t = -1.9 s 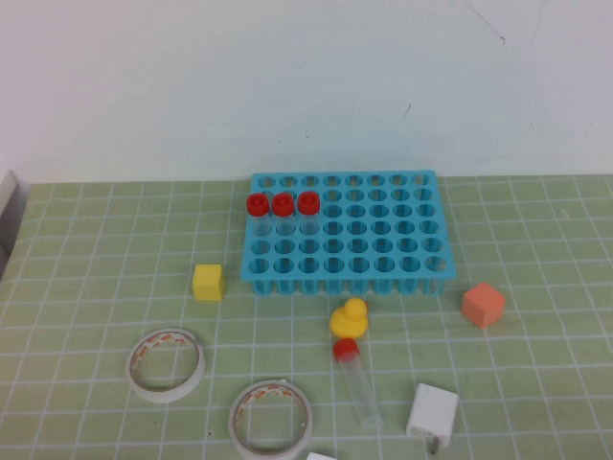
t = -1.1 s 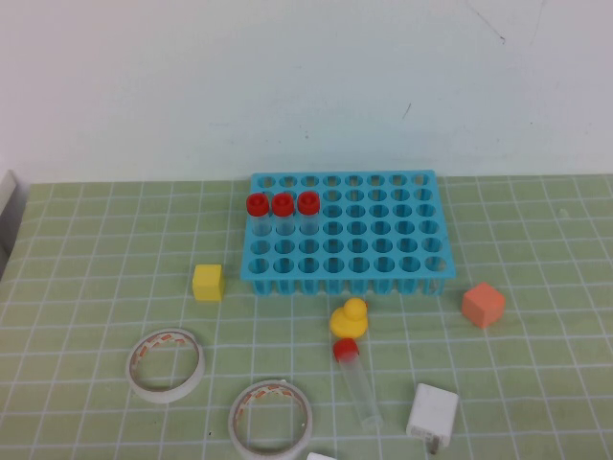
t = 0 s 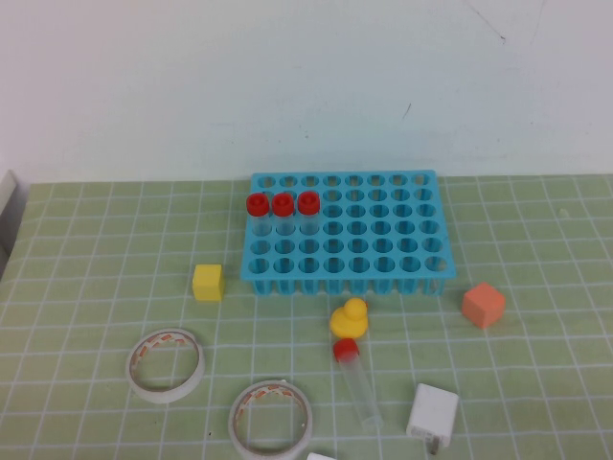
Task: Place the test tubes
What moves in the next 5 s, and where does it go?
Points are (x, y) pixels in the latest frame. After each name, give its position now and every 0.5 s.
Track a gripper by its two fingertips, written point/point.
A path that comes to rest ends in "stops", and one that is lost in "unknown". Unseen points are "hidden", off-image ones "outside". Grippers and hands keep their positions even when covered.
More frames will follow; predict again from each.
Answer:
clear test tube with red cap: (358, 383) (358, 383) (358, 383) (358, 383) (358, 383) (358, 383) (358, 383) (358, 383) (358, 383) (355, 383) (349, 375)
right gripper: outside outside outside outside outside outside outside (391, 399)/(406, 376) (360, 404)/(387, 386) (348, 404)/(372, 391) (348, 393)/(364, 383)

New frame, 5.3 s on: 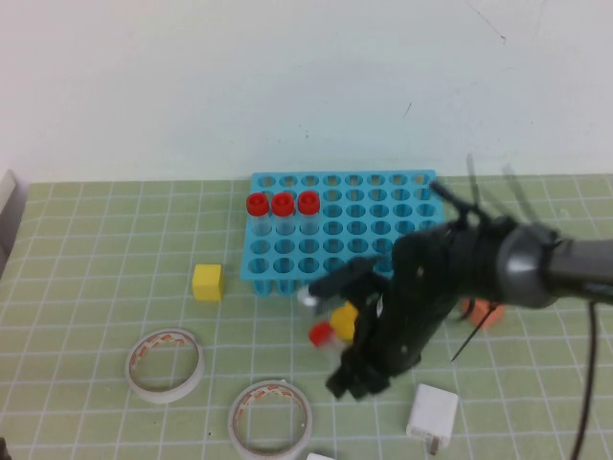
clear test tube with red cap: (345, 362) (383, 294) (421, 225) (446, 180) (449, 171) (452, 161) (440, 167) (406, 197) (371, 228) (357, 239) (312, 207)
left gripper: outside outside outside (48, 367)/(58, 380) (168, 284)/(179, 295) (287, 201)/(300, 209) (358, 155)/(376, 163) (354, 163)/(383, 173) (350, 171)/(391, 184) (349, 173)/(394, 187) (303, 141)/(345, 152)
right gripper: (343, 379)/(359, 369) (375, 320)/(399, 305) (407, 260)/(439, 241) (427, 220)/(464, 198) (428, 209)/(464, 187) (429, 198)/(465, 177) (421, 206)/(453, 183) (402, 242)/(423, 214) (383, 278)/(393, 244) (372, 296)/(386, 244) (400, 316)/(416, 274)

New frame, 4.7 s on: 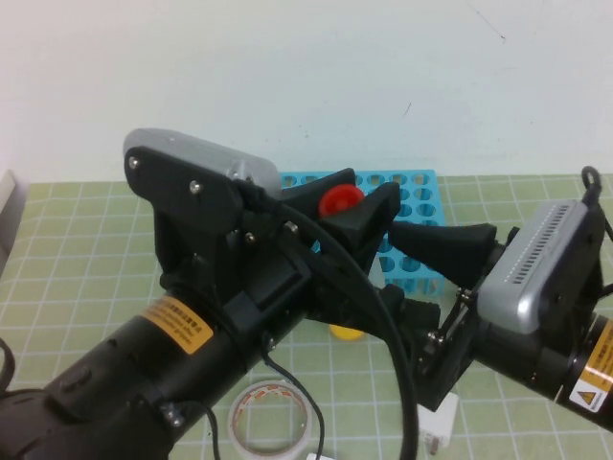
clear test tube with red cap: (357, 238) (282, 187) (320, 174) (345, 178) (351, 199) (333, 188) (330, 196) (332, 208) (332, 217) stops
left gripper: (350, 172)/(395, 186) (271, 121)/(312, 129) (319, 120)/(352, 125) (339, 136)/(370, 141) (353, 160)/(380, 170) (329, 151)/(357, 155) (326, 160)/(351, 163) (329, 176)/(356, 181) (319, 130)/(354, 136) outside outside
right gripper: (369, 299)/(391, 231) (421, 327)/(433, 303) (456, 320)/(464, 307) (477, 390)/(483, 379) (481, 413)/(487, 402) (481, 413)/(487, 402) (481, 413)/(487, 402) (481, 413)/(487, 402) (475, 398)/(481, 386) (521, 292)/(528, 280) (571, 197)/(578, 186)

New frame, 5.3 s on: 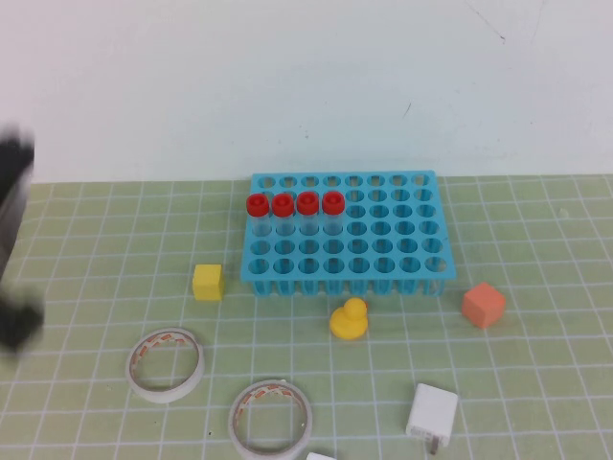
left gripper: (11, 136)/(29, 146) (18, 301)/(33, 309) (22, 400)/(35, 407) outside (0, 416)/(7, 421) outside outside outside outside outside outside

